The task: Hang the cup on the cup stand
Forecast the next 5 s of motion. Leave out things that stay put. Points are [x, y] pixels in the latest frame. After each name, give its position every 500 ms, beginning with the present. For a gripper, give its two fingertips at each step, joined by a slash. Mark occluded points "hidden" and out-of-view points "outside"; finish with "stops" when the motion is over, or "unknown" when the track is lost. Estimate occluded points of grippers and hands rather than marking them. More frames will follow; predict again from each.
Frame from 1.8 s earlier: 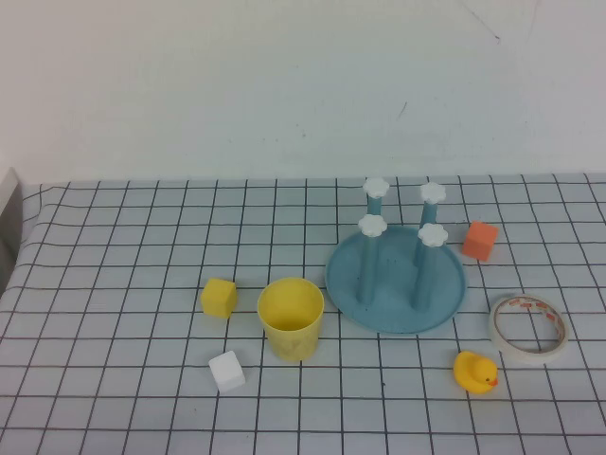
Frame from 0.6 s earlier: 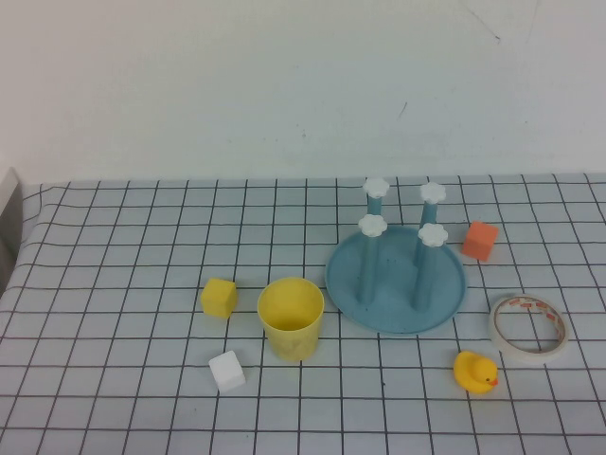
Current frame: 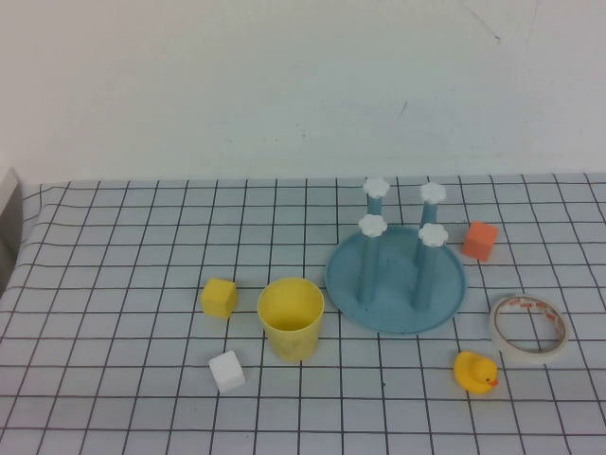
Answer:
yellow cup: [291, 318] [291, 318] [291, 318] [291, 318] [291, 318] [291, 318] [291, 318] [291, 318] [296, 328] [274, 277] [259, 147]
robot's left gripper: outside outside outside outside outside [3, 409]/[3, 409] [9, 407]/[9, 407] [13, 407]/[13, 407] [14, 407]/[14, 407] [16, 406]/[16, 406] [70, 345]/[70, 345]
robot's right gripper: outside outside outside outside [602, 347]/[602, 347] [357, 305]/[357, 305] [283, 289]/[308, 266] [302, 309]/[321, 286] [309, 301]/[310, 300] [289, 251]/[290, 250] [288, 114]/[289, 112]

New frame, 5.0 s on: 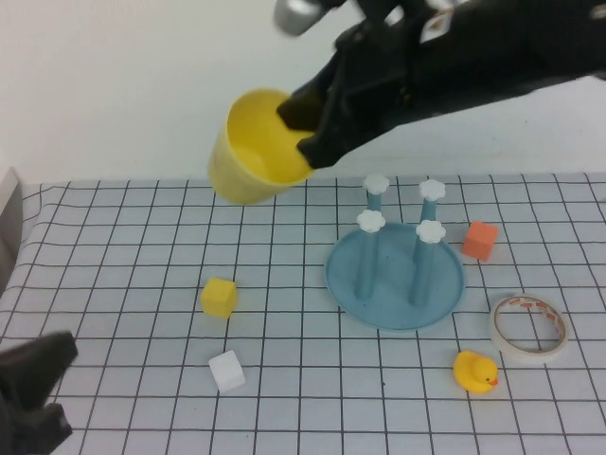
yellow cup: [259, 147] [310, 149] [328, 176] [329, 200] [328, 211] [333, 207] [361, 177] [382, 164] [403, 151] [368, 158] [319, 170]
robot's left gripper: [70, 345]/[70, 345] [21, 277]/[21, 277] [144, 312]/[144, 312] [154, 336]/[151, 300] [148, 326]/[160, 323] [118, 407]/[118, 407] [157, 291]/[157, 291] [141, 201]/[182, 188] [236, 187]/[236, 123] [282, 184]/[253, 105] [287, 192]/[256, 111]
robot's right gripper: [288, 114]/[289, 112] [355, 123]/[357, 122] [383, 148]/[384, 146] [383, 148]/[384, 146] [378, 153]/[379, 150] [381, 149]/[383, 147] [406, 128]/[408, 126] [448, 105]/[450, 103] [455, 104]/[457, 102] [403, 135]/[405, 133] [360, 110]/[361, 107]

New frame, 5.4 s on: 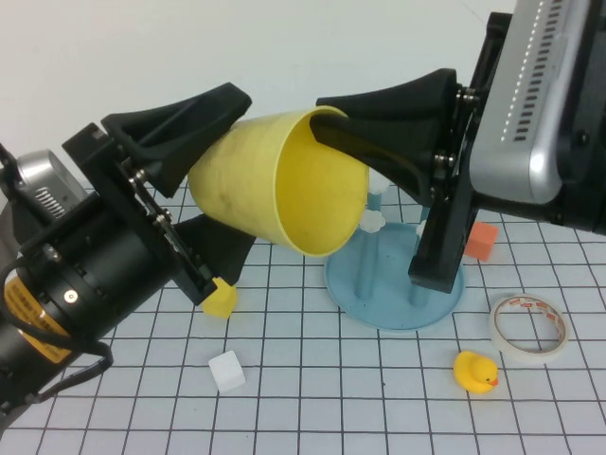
yellow cup: [280, 180] [270, 193] [259, 197] [257, 192] [255, 199] [259, 199] [247, 187] [239, 171] [267, 161] [324, 156] [348, 148]
robot's left gripper: [280, 181]/[243, 97] [273, 181]/[240, 100] [269, 183]/[240, 104] [258, 171]/[235, 105] [249, 172]/[238, 118] [235, 151]/[245, 117] [227, 128]/[257, 120] [218, 103]/[275, 139] [261, 57]/[320, 104] [320, 126]/[364, 156] [346, 84]/[389, 105]
robot's right gripper: [320, 118]/[321, 115] [304, 142]/[305, 139] [301, 139]/[302, 136] [303, 149]/[304, 146] [296, 173]/[298, 166] [285, 235]/[301, 170] [339, 244]/[354, 173] [558, 285]/[559, 280] outside outside outside

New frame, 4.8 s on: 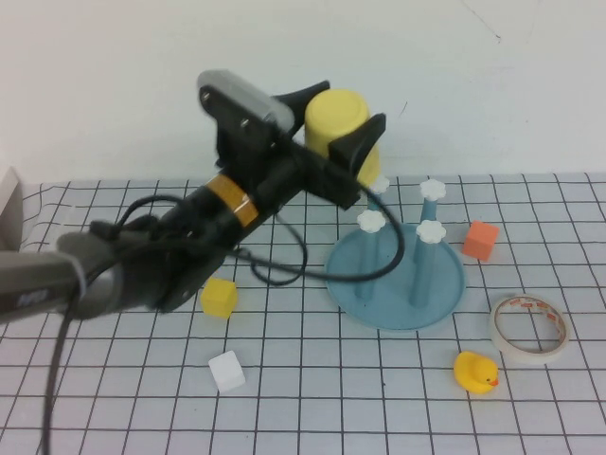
yellow cup: [342, 139] [357, 160] [369, 182] [372, 196] [368, 204] [366, 208] stops
robot's left gripper: [335, 95]/[379, 118] [365, 98]/[405, 115] [364, 145]/[402, 161] [364, 132]/[403, 149] [272, 40]/[282, 44] outside outside outside outside outside outside

